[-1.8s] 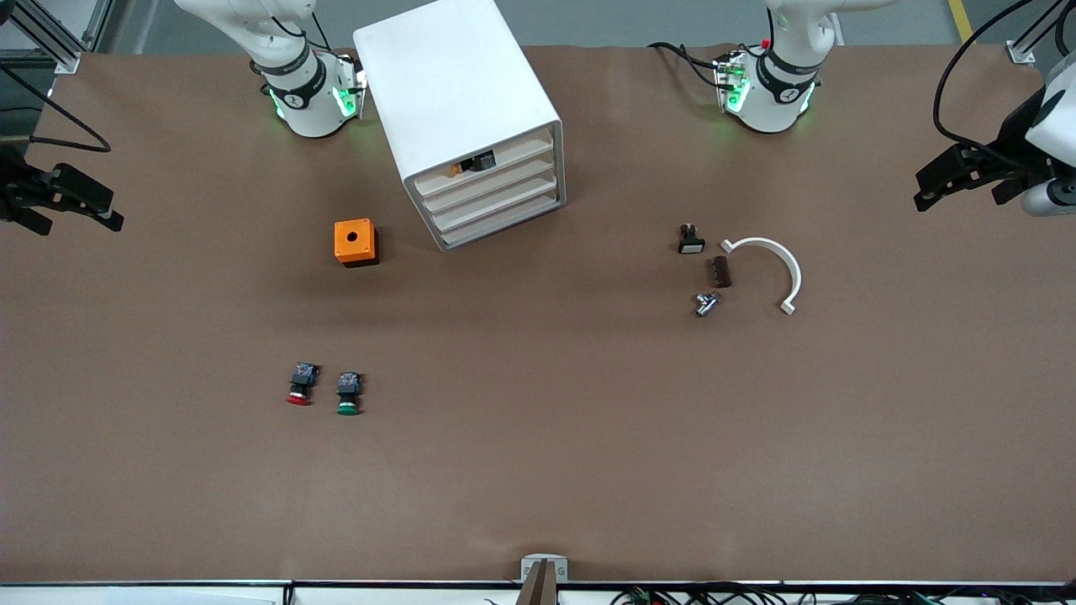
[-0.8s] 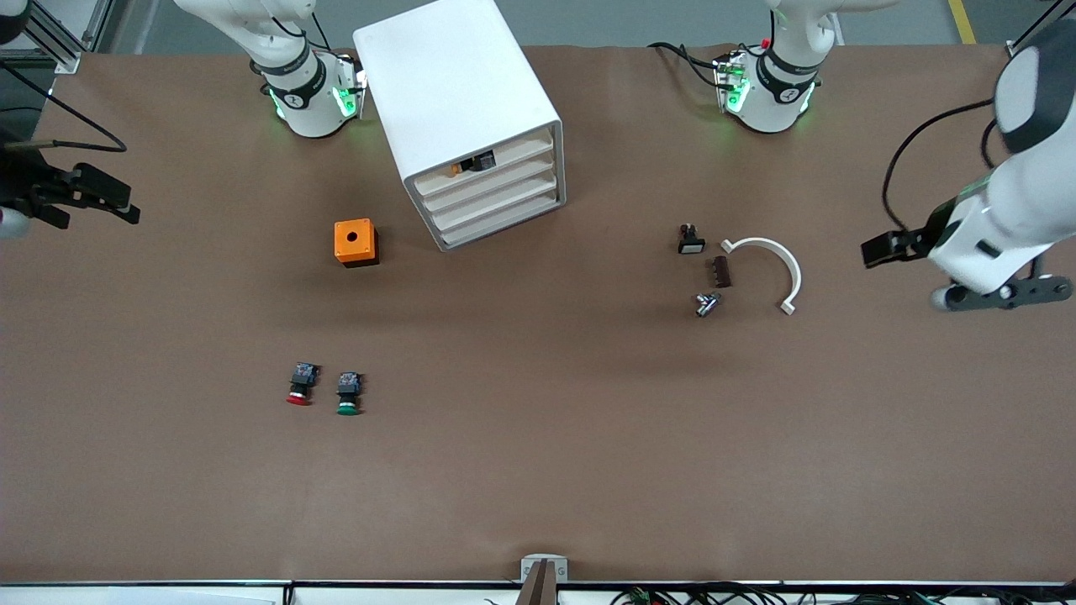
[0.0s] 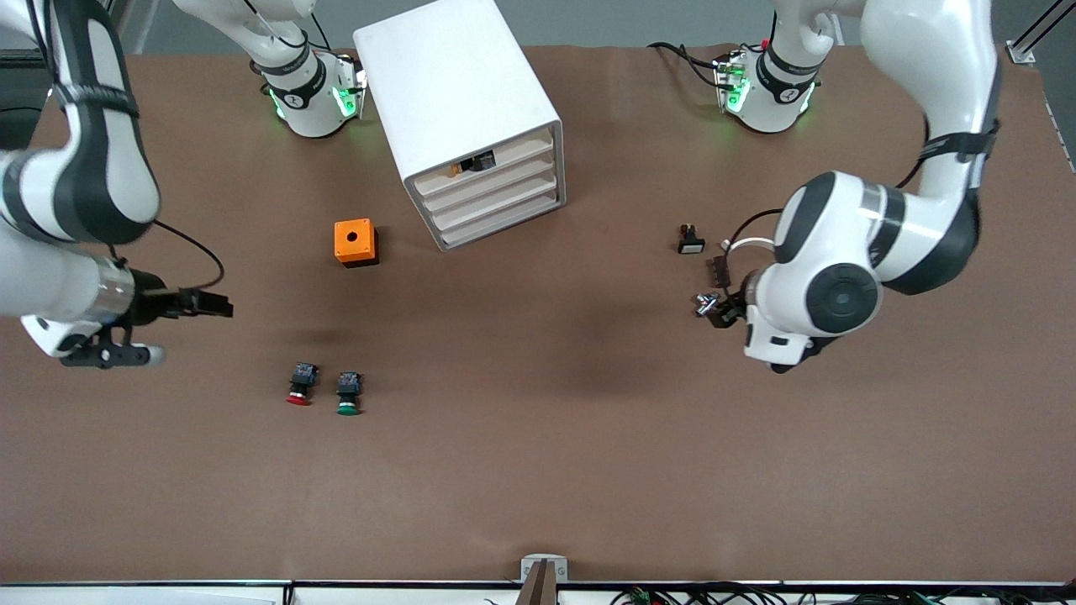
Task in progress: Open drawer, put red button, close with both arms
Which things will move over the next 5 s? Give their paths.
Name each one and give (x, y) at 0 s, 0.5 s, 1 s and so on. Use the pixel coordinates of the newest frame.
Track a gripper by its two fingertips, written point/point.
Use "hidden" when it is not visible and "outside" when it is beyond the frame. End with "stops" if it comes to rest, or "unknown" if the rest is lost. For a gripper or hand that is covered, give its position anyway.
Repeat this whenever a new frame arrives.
red push button: (303, 383) (303, 383) (303, 383) (303, 383) (300, 384) (298, 384) (295, 381) (301, 376) (324, 364) (371, 340) (412, 315)
white drawer: (467, 140) (467, 140) (467, 140) (467, 140) (467, 140) (467, 140) (467, 140) (480, 161) (499, 198) stops
robot's left gripper: (721, 307)/(766, 277) (650, 289)/(681, 249) (616, 273)/(628, 227) (576, 248)/(572, 205) (547, 231)/(538, 204) (519, 196)/(512, 174) (509, 177)/(506, 168) (523, 197)/(522, 192) (546, 236)/(545, 231) (577, 269)/(575, 237) (680, 310)/(680, 267)
robot's right gripper: (177, 312)/(228, 310) (243, 351)/(288, 354) (263, 368)/(305, 373) (278, 369)/(317, 377) (292, 368)/(309, 373) (296, 371)/(313, 376) (292, 366)/(311, 371) (285, 359)/(303, 365) (323, 344)/(341, 353) (379, 324)/(395, 337) (425, 283)/(439, 300)

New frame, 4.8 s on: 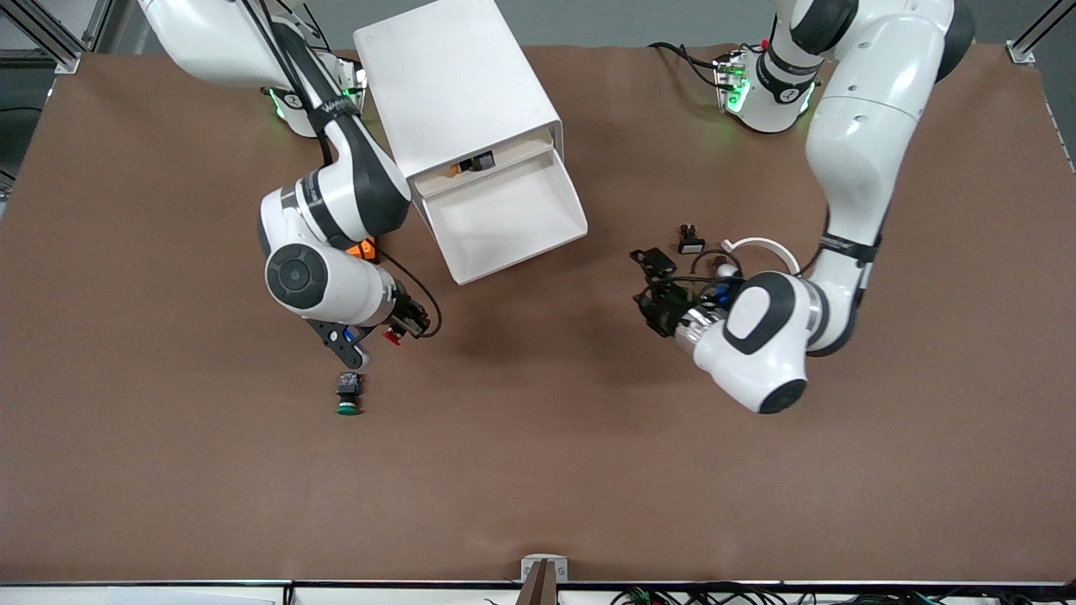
red push button: (400, 324) (433, 299) (465, 273) (496, 249) (496, 248) (496, 247) (496, 247) (496, 247) (492, 236) (479, 207) (469, 183)
white drawer: (498, 205) (498, 205) (498, 205) (498, 205) (498, 205) (498, 205) (498, 205) (498, 205) (492, 193) (479, 165) (467, 140)
robot's left gripper: (637, 294)/(634, 254) (730, 325)/(737, 278) (757, 328)/(774, 279) (752, 326)/(793, 289) (725, 332)/(773, 309) (631, 318)/(677, 299) (578, 287)/(622, 269) (538, 280)/(581, 264) (516, 258)/(558, 241) (495, 230)/(536, 213) (481, 204)/(521, 187)
robot's right gripper: (408, 300)/(423, 315) (462, 252)/(473, 271) (497, 227)/(506, 245) (505, 224)/(516, 247) (475, 247)/(498, 287) (356, 313)/(384, 351) (235, 314)/(276, 339) (119, 284)/(173, 292) (50, 230)/(112, 230) stops

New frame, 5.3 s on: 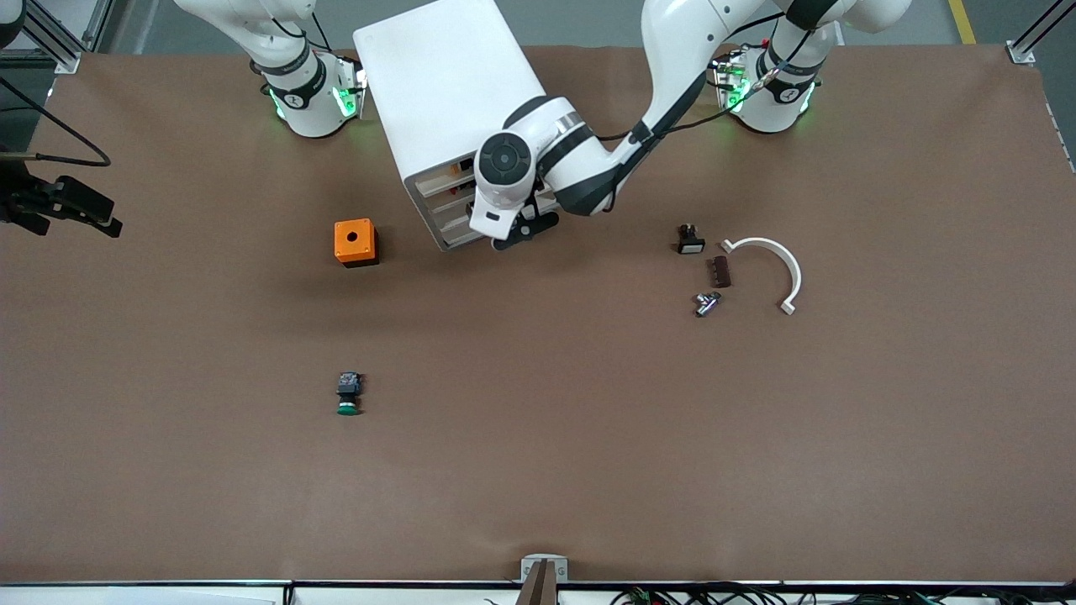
robot's left gripper: (484, 215)/(523, 196) (594, 334)/(630, 303) (711, 340)/(751, 304) (790, 331)/(840, 302) (827, 306)/(887, 280) (827, 305)/(889, 279) (832, 297)/(895, 274) (891, 269)/(960, 246) (952, 232)/(1025, 218) (944, 196)/(1018, 186) (939, 190)/(1013, 182)

